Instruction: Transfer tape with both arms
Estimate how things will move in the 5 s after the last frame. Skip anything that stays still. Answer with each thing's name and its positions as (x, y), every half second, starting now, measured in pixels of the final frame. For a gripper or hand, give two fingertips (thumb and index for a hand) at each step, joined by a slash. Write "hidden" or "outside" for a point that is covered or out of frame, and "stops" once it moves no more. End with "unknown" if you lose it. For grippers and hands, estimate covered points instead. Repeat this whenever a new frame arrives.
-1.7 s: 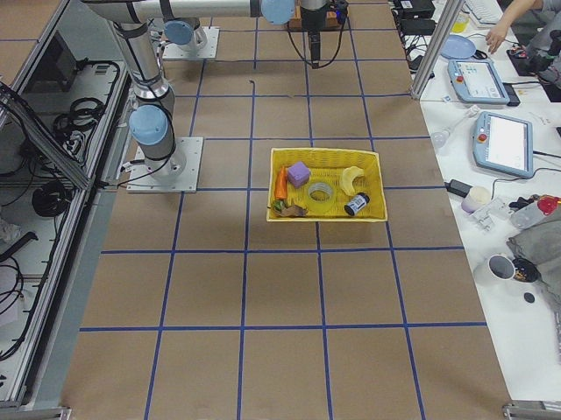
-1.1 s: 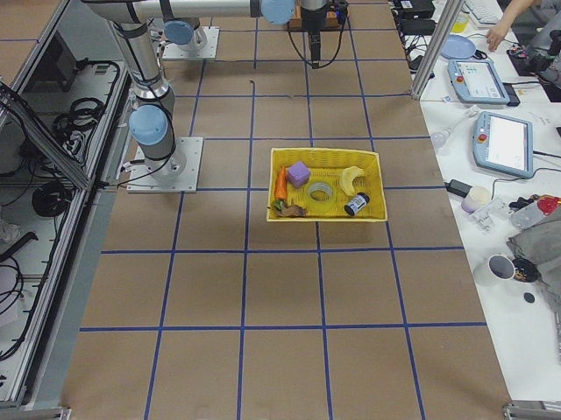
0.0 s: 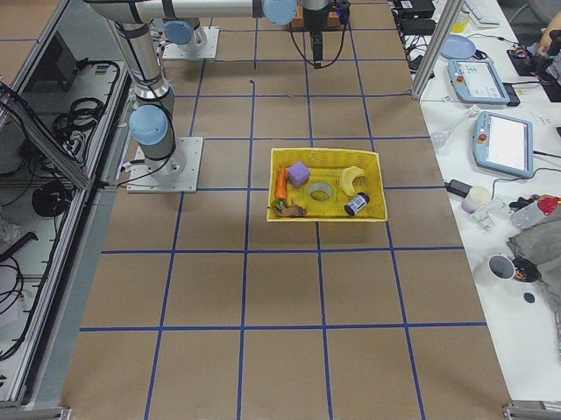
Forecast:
yellow tape roll: (321, 194) (321, 194) (321, 194) (321, 194) (321, 194) (321, 194) (321, 194) (321, 194) (329, 186) (338, 173) (347, 127)
person's hand: (539, 47)/(535, 54) (526, 46)/(522, 53) outside outside outside outside outside (543, 48)/(538, 54) stops
robot's right gripper: (316, 53)/(318, 69) (318, 54)/(319, 71) (319, 59)/(320, 77) (318, 63)/(321, 81) (322, 107)/(331, 127) (317, 165)/(329, 184) (318, 191)/(330, 208) (319, 199)/(327, 211) (326, 202)/(329, 207) (347, 174)/(350, 178) (359, 121)/(361, 125)

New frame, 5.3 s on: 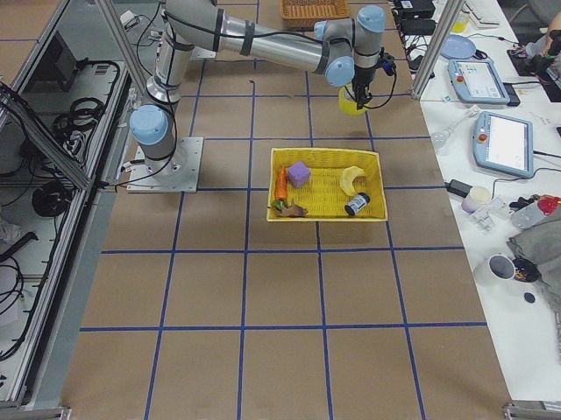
yellow tape roll: (352, 102) (352, 98) (351, 95) (350, 92) (350, 92) (350, 92) (350, 92) (350, 92) (349, 85) (348, 52) (347, 20)
person's hand: (545, 49)/(541, 55) (537, 47)/(532, 54) (528, 45)/(524, 52) (519, 43)/(515, 51) stops
robot's left gripper: outside outside outside outside outside (328, 6)/(330, 14) (344, 44)/(345, 53) (349, 70)/(349, 80) (348, 82)/(348, 88) (349, 73)/(349, 75) (351, 15)/(351, 18)
robot's right gripper: (357, 106)/(359, 109) (357, 95)/(358, 98) (352, 93)/(354, 96) (351, 90)/(355, 99) (348, 64)/(355, 78) (323, 59)/(326, 76) (294, 56)/(296, 73) (293, 51)/(295, 68) (297, 50)/(298, 67) (304, 47)/(305, 65) (304, 46)/(306, 64)

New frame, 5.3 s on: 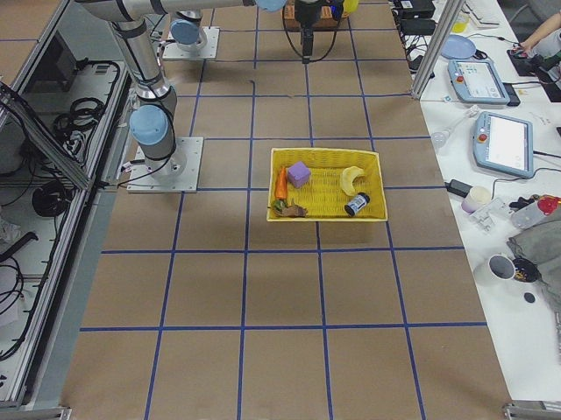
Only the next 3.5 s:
robot's left gripper: outside outside outside/(317, 1) outside/(312, 2) outside outside outside outside

